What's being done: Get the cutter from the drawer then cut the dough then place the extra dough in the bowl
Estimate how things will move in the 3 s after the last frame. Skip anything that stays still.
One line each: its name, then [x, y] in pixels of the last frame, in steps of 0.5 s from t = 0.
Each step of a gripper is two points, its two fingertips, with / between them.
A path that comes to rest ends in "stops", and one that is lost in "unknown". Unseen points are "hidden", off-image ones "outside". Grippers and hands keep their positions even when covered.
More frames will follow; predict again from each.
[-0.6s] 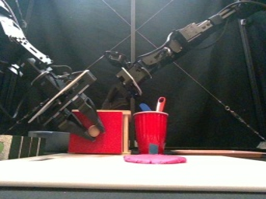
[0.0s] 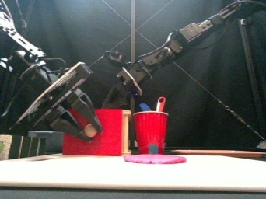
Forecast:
robot's left gripper: [79, 133]/[95, 120] [78, 134]/[94, 120] [74, 134]/[95, 115] [72, 102]/[85, 77] [81, 73]/[82, 64] [79, 59]/[77, 52] [71, 53]/[69, 46]
robot's right gripper: [110, 112]/[110, 112] [109, 112]/[110, 112] [110, 112]/[110, 112] [110, 110]/[110, 110] [107, 91]/[107, 91] [101, 90]/[105, 96] [95, 104]/[100, 109]

